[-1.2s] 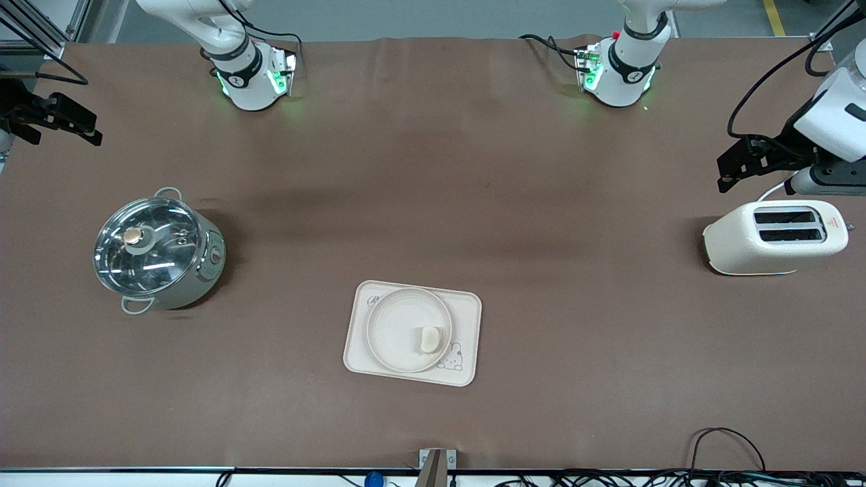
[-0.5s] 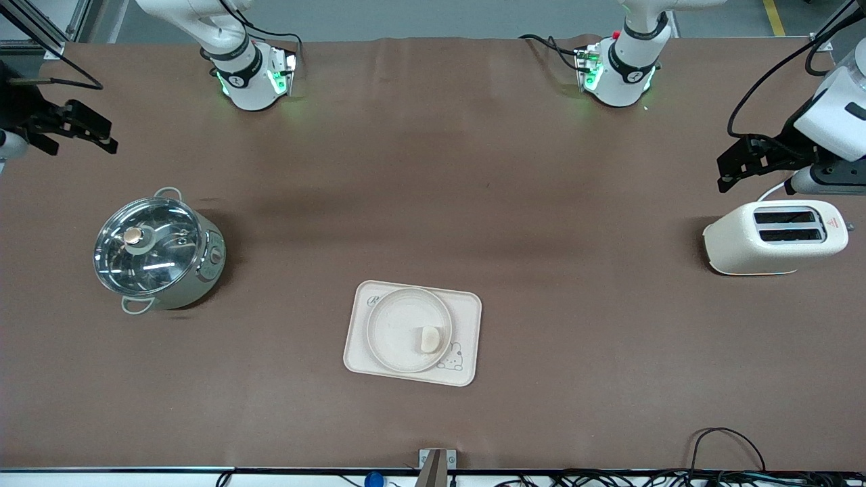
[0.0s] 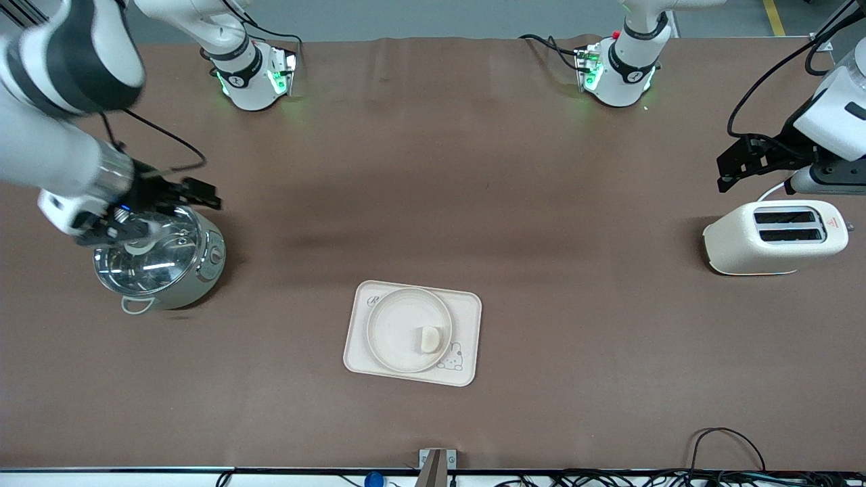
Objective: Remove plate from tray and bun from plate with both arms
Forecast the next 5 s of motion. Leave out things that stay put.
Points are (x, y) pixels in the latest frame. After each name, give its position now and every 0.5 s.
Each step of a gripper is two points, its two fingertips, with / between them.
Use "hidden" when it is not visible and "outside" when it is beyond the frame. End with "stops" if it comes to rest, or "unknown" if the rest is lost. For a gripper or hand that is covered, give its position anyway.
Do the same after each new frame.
round white plate: (409, 330) (409, 330) (409, 330) (409, 330) (409, 332) (417, 306) (421, 272) (413, 235) (422, 230) stops
small white bun: (430, 340) (430, 340) (430, 340) (430, 340) (429, 342) (438, 316) (443, 283) (435, 244) (443, 240) stops
robot's left gripper: (722, 188)/(784, 190) (722, 188)/(783, 189) (722, 188)/(783, 189) (722, 188)/(783, 189) (722, 187)/(782, 188) (722, 187)/(782, 188) (721, 186)/(782, 188) (721, 185)/(782, 187) (721, 185)/(781, 187) (705, 175)/(762, 176) (520, 223)/(567, 221)
robot's right gripper: (175, 211)/(217, 204) (288, 260)/(322, 259) (335, 294)/(366, 299) (358, 317)/(385, 322) (372, 327)/(376, 328) (371, 320)/(374, 320) (385, 265)/(387, 265) (379, 230)/(382, 230) (386, 228)/(388, 228) (378, 233)/(394, 233) (357, 238)/(385, 238)

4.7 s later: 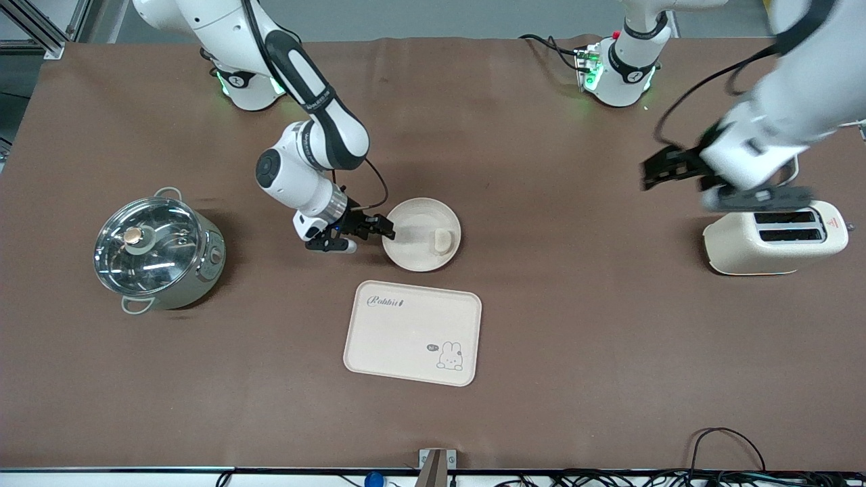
robot's left gripper: (640, 187)/(691, 188) (465, 248)/(507, 246) (419, 252)/(454, 245) (417, 249)/(451, 242) (419, 247)/(443, 241) (434, 249)/(439, 247) (535, 277)/(540, 277) (592, 292)/(596, 292) (587, 289)/(606, 290) (591, 293)/(627, 293) (609, 295)/(651, 296)
robot's right gripper: (367, 237)/(392, 237) (337, 236)/(362, 238) (250, 220)/(276, 221) (154, 177)/(193, 172) (36, 141)/(94, 140) (24, 148)/(85, 147) stops

